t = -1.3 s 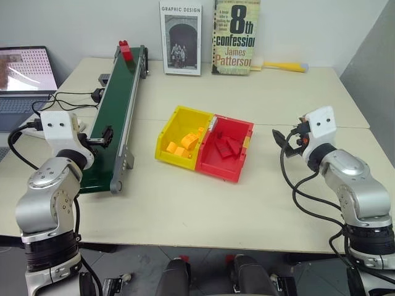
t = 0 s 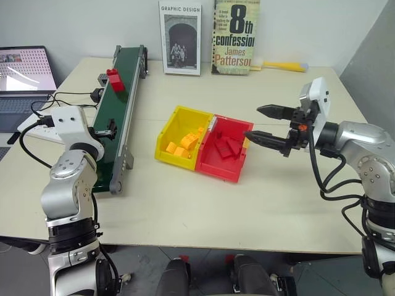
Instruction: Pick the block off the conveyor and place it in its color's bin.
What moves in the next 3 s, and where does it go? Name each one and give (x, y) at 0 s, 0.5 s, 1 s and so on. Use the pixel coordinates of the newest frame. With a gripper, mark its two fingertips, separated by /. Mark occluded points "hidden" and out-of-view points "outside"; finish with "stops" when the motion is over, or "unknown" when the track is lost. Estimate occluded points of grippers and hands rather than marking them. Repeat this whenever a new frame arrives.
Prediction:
red toy block: (115, 81) (110, 96) (122, 99) (138, 99) (154, 99) (224, 147) (221, 155)
left gripper: (112, 120)/(79, 119) (115, 123)/(83, 122) (130, 115)/(102, 114) (148, 105)/(125, 103) (166, 96)/(147, 93) (238, 142)/(229, 126) (213, 140)/(207, 115)
right gripper: (244, 134)/(256, 109) (240, 134)/(253, 110) (242, 137)/(256, 113) (246, 142)/(260, 116) (249, 146)/(264, 120) (257, 169)/(276, 143) (265, 165)/(285, 140)

